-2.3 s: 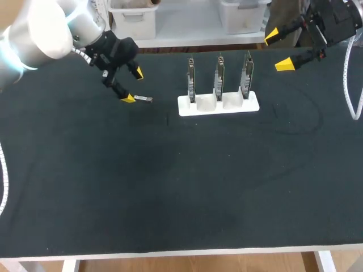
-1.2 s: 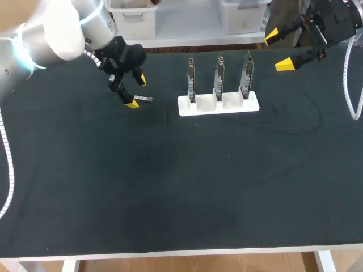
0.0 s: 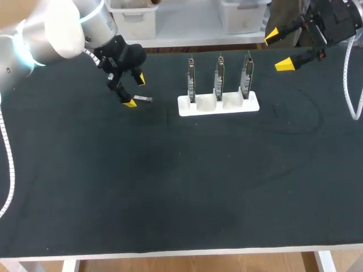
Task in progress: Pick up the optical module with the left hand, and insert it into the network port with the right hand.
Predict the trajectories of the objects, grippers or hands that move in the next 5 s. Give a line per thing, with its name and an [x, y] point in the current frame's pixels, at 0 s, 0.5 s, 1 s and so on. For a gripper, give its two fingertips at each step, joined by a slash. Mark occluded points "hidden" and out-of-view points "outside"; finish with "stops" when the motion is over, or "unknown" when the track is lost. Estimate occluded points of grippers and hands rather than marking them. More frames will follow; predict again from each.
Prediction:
robot's left gripper: [142, 85]/[134, 105] [142, 87]/[134, 107] [137, 87]/[130, 107] [138, 87]/[130, 107] [138, 86]/[130, 106] [138, 85]/[130, 105] [140, 85]/[131, 105] [137, 87]/[129, 107] [138, 87]/[130, 107] [139, 88]/[130, 107] [137, 96]/[134, 102]

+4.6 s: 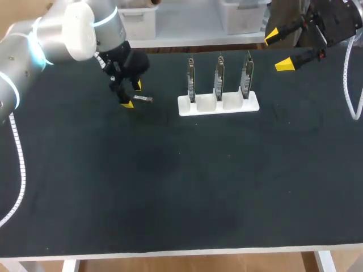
small silver optical module: [143, 99] [143, 99] [144, 94] [146, 83] [146, 80] [147, 79] [147, 78] [153, 85] [151, 88] [148, 91] [146, 89]
robot's left gripper: [139, 90]/[131, 106] [136, 98]/[134, 101] [137, 95]/[136, 98] [138, 83]/[137, 86] [140, 82]/[139, 85] [141, 83]/[140, 86] [139, 80]/[138, 83] [145, 87]/[144, 90] [146, 91]/[145, 94] [156, 98]/[155, 101] [135, 92]/[135, 96]

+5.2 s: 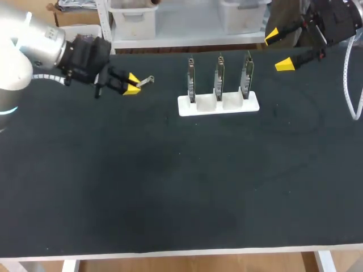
small silver optical module: [145, 82] [160, 76] [159, 73] [160, 64] [163, 51] [171, 45] [177, 50] [177, 54] [179, 50] [185, 43] [189, 41]
robot's left gripper: [139, 85]/[139, 89] [155, 79]/[155, 83] [155, 76]/[154, 80] [156, 73]/[155, 78] [157, 56]/[156, 61] [172, 43]/[172, 48] [174, 57]/[173, 61] [174, 58]/[174, 63] [174, 55]/[173, 60] [182, 50]/[182, 54] [187, 48]/[187, 52]

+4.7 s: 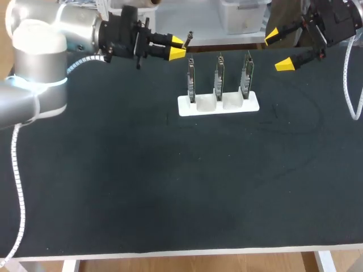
small silver optical module: [188, 40] [190, 41] [193, 48] [200, 54] [213, 34] [230, 36] [241, 35] [244, 33] [252, 34] [259, 33] [271, 33]
robot's left gripper: [185, 47]/[185, 51] [187, 48]/[187, 52] [187, 49]/[187, 53] [198, 62]/[198, 66] [210, 42]/[210, 46] [227, 44]/[227, 48] [240, 43]/[239, 47] [242, 42]/[242, 46] [248, 43]/[247, 47] [256, 43]/[256, 47] [269, 42]/[269, 46]

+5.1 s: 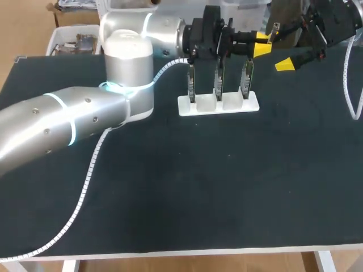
small silver optical module: [273, 33] [274, 33] [270, 33] [268, 35] [267, 32] [265, 34] [264, 31] stops
robot's left gripper: [271, 42]/[270, 46] [272, 42]/[272, 46] [269, 43]/[269, 47] [265, 43]/[264, 47] [263, 41]/[263, 45] [262, 42]/[262, 46] [261, 38]/[261, 42] stops
robot's right gripper: [275, 66]/[266, 42] [275, 66]/[266, 42] [275, 66]/[266, 42] [275, 66]/[266, 42] [275, 66]/[266, 42] [275, 66]/[266, 42] [275, 66]/[266, 42] [275, 66]/[266, 42] [275, 66]/[266, 42] [286, 52]/[277, 25] [289, 42]/[279, 11]

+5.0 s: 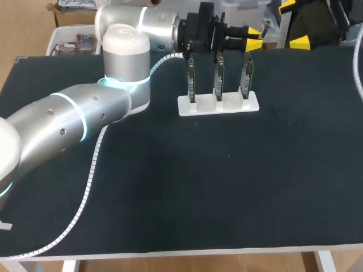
robot's right gripper: [289, 42]/[279, 11] [277, 42]/[267, 9] [268, 43]/[261, 10] [267, 44]/[260, 11] [267, 43]/[260, 11] [265, 37]/[261, 17] [264, 29]/[263, 24] [266, 37]/[261, 17] [267, 43]/[260, 11] [263, 40]/[257, 8] [266, 39]/[261, 8]

